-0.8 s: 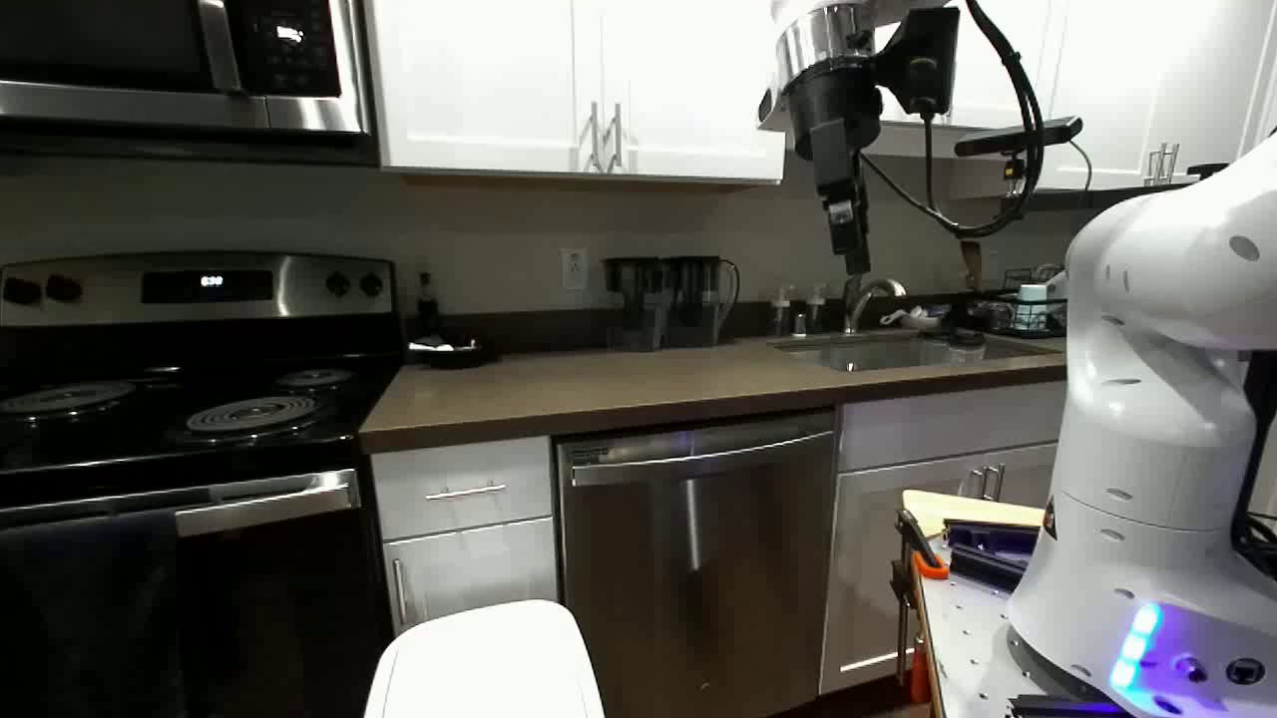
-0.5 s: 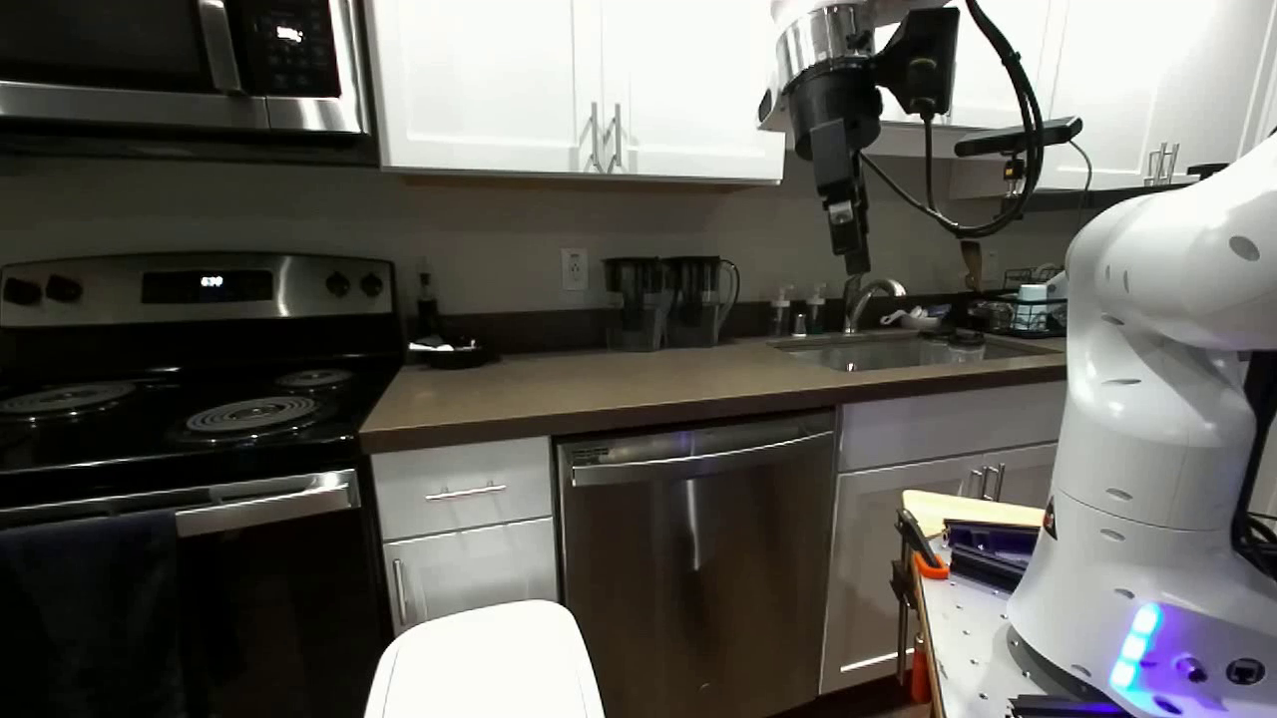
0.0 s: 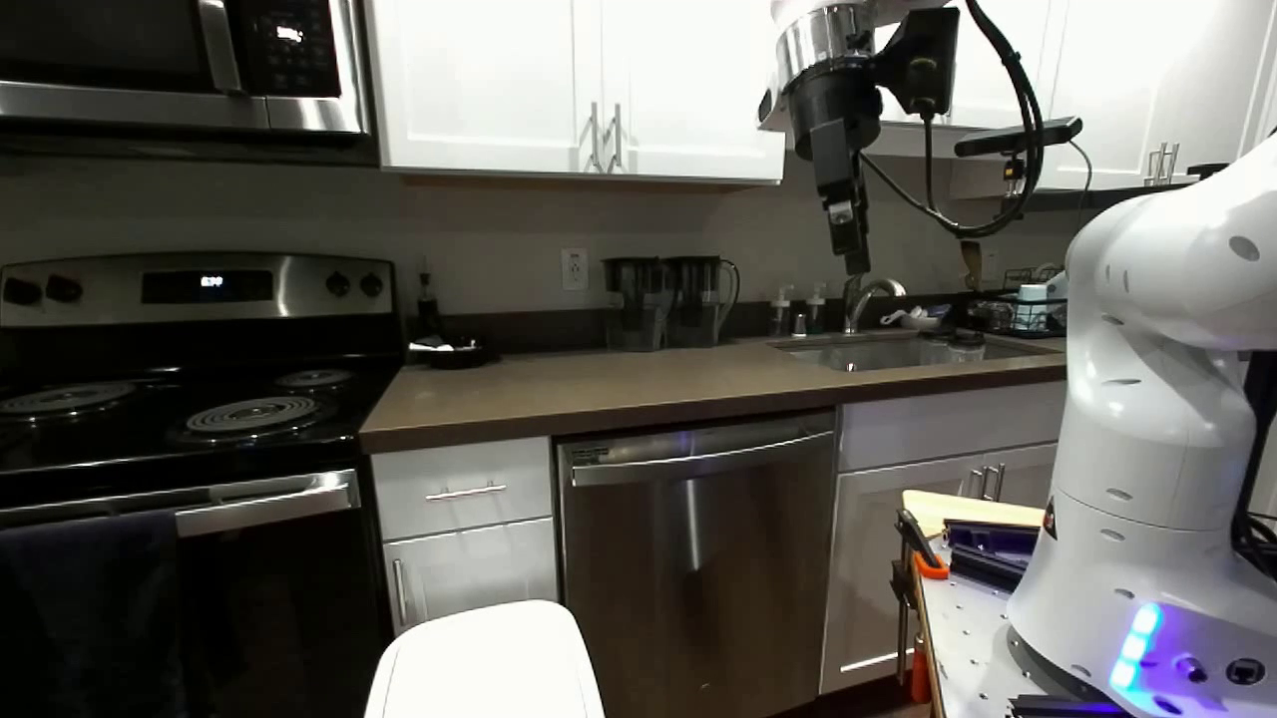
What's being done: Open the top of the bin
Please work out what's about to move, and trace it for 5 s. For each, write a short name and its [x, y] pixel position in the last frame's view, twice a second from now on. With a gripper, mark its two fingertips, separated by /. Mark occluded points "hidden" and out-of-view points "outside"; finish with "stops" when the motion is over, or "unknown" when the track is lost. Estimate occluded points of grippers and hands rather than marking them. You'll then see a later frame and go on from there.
gripper: [859, 274]/[847, 256] [811, 301]/[797, 291] [727, 356]/[711, 361] [642, 390]/[617, 405] [621, 405]/[592, 423] [564, 479]/[536, 505] [528, 543]/[516, 558] [481, 601]/[480, 601] [466, 654]/[465, 654] [466, 694]/[466, 695] outside

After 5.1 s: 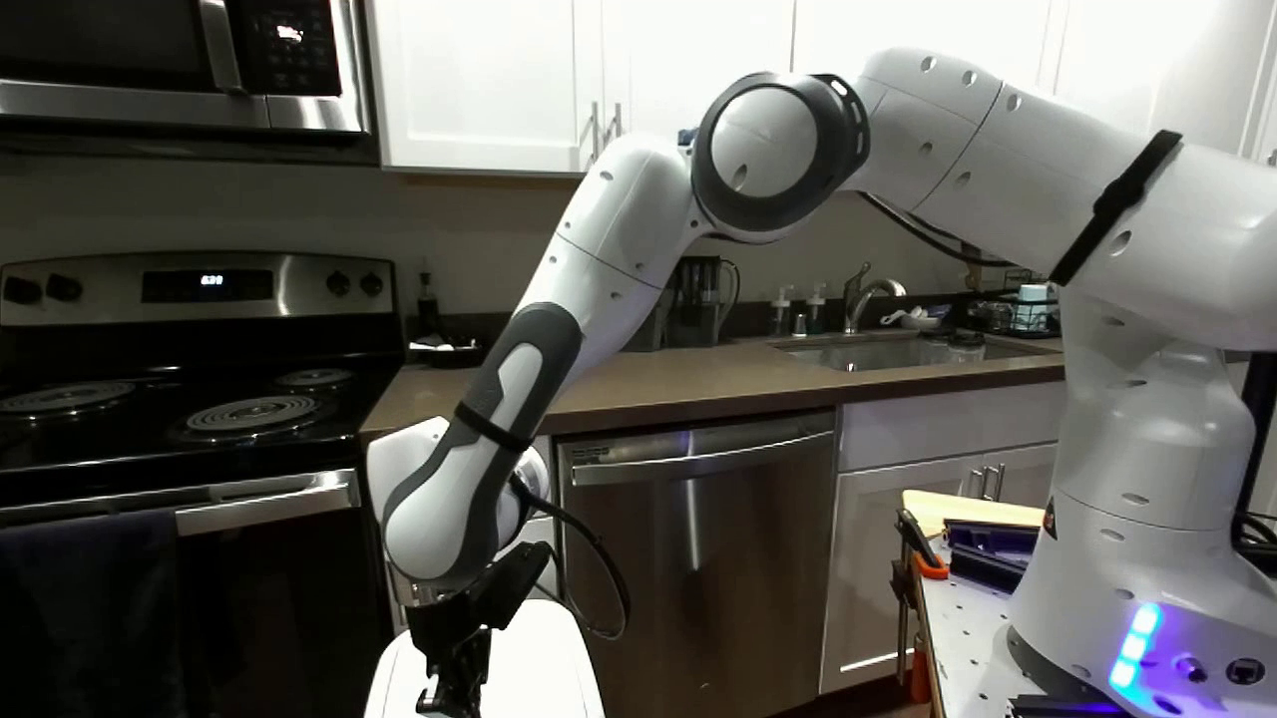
white bin lid: [485, 674] [485, 674] [485, 674] [483, 661] [478, 621] [473, 581] [471, 565] stops
gripper: outside outside outside outside outside outside outside [486, 695]/[486, 696] [535, 627]/[535, 628] [567, 592]/[564, 602] [594, 546]/[581, 580]

